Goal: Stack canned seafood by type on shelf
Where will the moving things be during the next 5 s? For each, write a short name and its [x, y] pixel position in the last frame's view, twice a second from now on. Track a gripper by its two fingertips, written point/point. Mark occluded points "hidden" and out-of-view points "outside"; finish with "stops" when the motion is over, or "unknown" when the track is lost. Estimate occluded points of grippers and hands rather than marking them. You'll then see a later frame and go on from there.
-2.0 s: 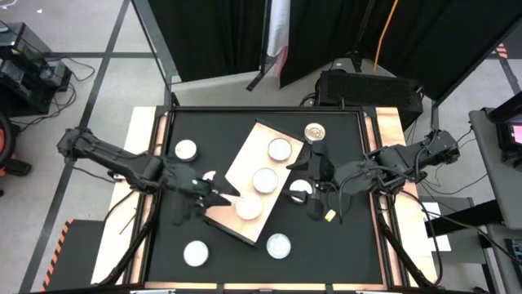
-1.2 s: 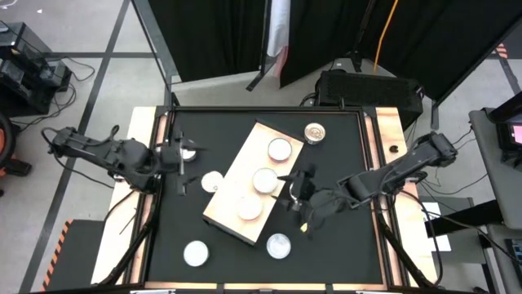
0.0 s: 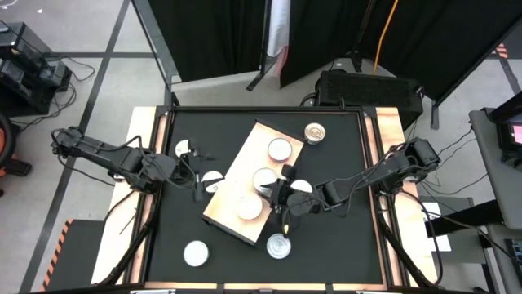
silver can with pale label: [278, 246] [278, 246] [278, 246] [278, 246] [278, 246] [278, 246] [278, 246] [278, 246] [279, 246] [285, 249] [291, 253]
left gripper: [216, 158]/[224, 178] [218, 159]/[224, 179] [219, 161]/[223, 180] [226, 168]/[229, 188] [231, 174]/[234, 194] [230, 180]/[234, 199] [230, 185]/[232, 199] stops
right gripper: [260, 185]/[259, 194] [276, 191]/[273, 201] [297, 197]/[291, 209] [295, 229]/[290, 243] [286, 241]/[284, 253] [281, 241]/[280, 251] [281, 242]/[280, 251] [282, 243]/[281, 252] [284, 243]/[282, 252] [290, 245]/[288, 254] [298, 248]/[295, 257]

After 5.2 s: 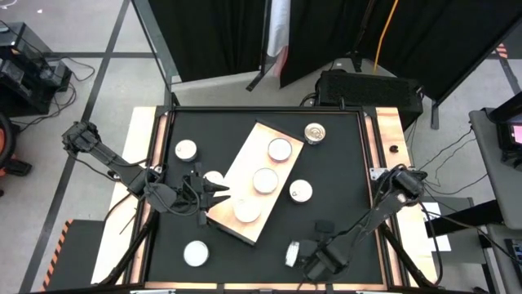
silver can with pale label: [292, 253] [292, 253] [292, 253] [292, 253] [292, 253] [292, 254] [290, 268] [271, 257] [268, 209] [276, 176] [287, 167]
left gripper: [230, 189]/[231, 196] [230, 189]/[231, 196] [230, 189]/[231, 196] [230, 189]/[231, 196] [230, 189]/[231, 196] [230, 189]/[231, 196] [230, 189]/[231, 196] [228, 176]/[230, 184] [211, 163]/[214, 173] [201, 156]/[205, 166] [201, 156]/[205, 166]
right gripper: [301, 248]/[299, 258] [303, 242]/[299, 261] [297, 241]/[294, 263] [292, 241]/[289, 265] [291, 241]/[288, 265] [293, 243]/[290, 265] [290, 256]/[292, 278] [272, 245]/[281, 264] [270, 198]/[276, 217] [279, 166]/[282, 185] [294, 157]/[293, 173]

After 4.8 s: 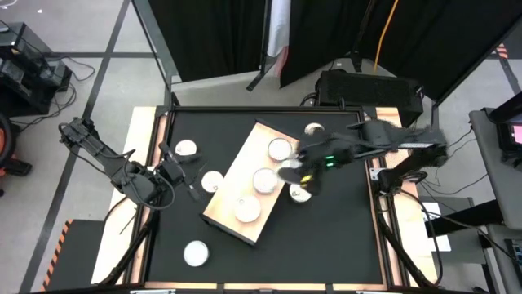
silver can with pale label: [290, 171] [282, 160] [269, 172] [264, 178] stops
left gripper: [201, 156]/[205, 166] [201, 156]/[205, 166] [201, 155]/[206, 164] [201, 155]/[206, 164] [201, 155]/[206, 164] [201, 155]/[206, 164] [196, 168]/[197, 180] [189, 183]/[187, 199] [183, 198]/[177, 219] [187, 233]/[179, 251] [188, 245]/[181, 260]
right gripper: [294, 162]/[295, 180] [294, 151]/[290, 161] [281, 163]/[276, 169] [277, 171]/[271, 176] [277, 168]/[270, 174] [277, 166]/[270, 174] [280, 171]/[276, 184] [285, 178]/[283, 196] [290, 185]/[290, 208] [300, 211]/[296, 231] [300, 209]/[298, 230]

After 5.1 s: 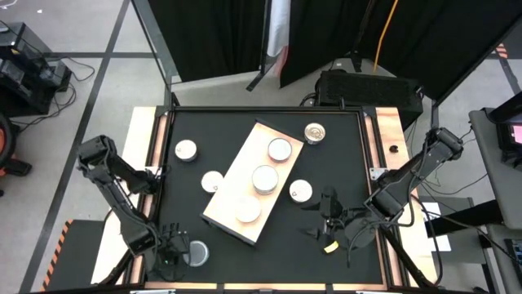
silver can with green-blue label: [196, 253] [196, 253] [196, 253] [195, 254] [196, 259] [198, 265] [198, 265] [200, 262] [202, 258] stops
left gripper: [188, 247]/[182, 261] [187, 248]/[183, 261] [187, 248]/[184, 261] [187, 249]/[184, 261] [187, 251]/[183, 262] [189, 255]/[184, 265] [192, 261]/[187, 272] [196, 261]/[192, 269] [198, 258]/[195, 265] [197, 256]/[194, 263] [196, 254]/[193, 262]

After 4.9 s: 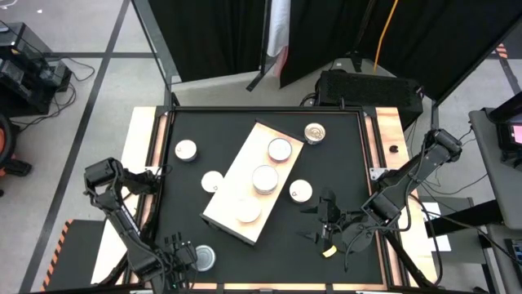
silver can with green-blue label: [203, 258] [203, 258] [204, 258] [204, 257] [204, 257] [202, 258] [194, 261] [189, 263] stops
left gripper: [197, 254]/[193, 262] [196, 254]/[193, 262] [196, 254]/[193, 262] [197, 254]/[194, 262] [198, 254]/[195, 262] [196, 254]/[193, 262] [191, 255]/[189, 264] [187, 257]/[184, 265] [178, 261]/[175, 269] [183, 257]/[181, 266] [184, 254]/[181, 268]

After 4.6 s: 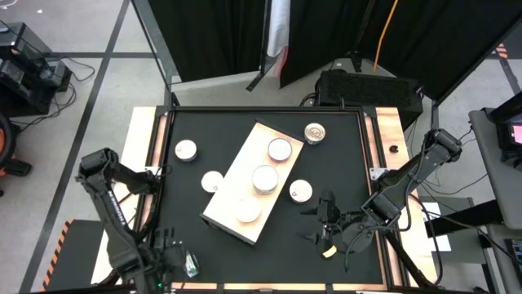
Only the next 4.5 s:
silver can with green-blue label: [189, 264] [189, 264] [189, 264] [189, 265] [189, 266] [190, 267] [190, 267] [203, 266] [221, 220] [256, 174]
left gripper: [185, 256]/[184, 265] [184, 254]/[180, 269] [185, 253]/[180, 273] [189, 254]/[187, 276] [189, 255]/[190, 277] [189, 255]/[191, 278] [188, 256]/[192, 278] [198, 256]/[205, 276] [218, 209]/[218, 231] [250, 163]/[249, 179]

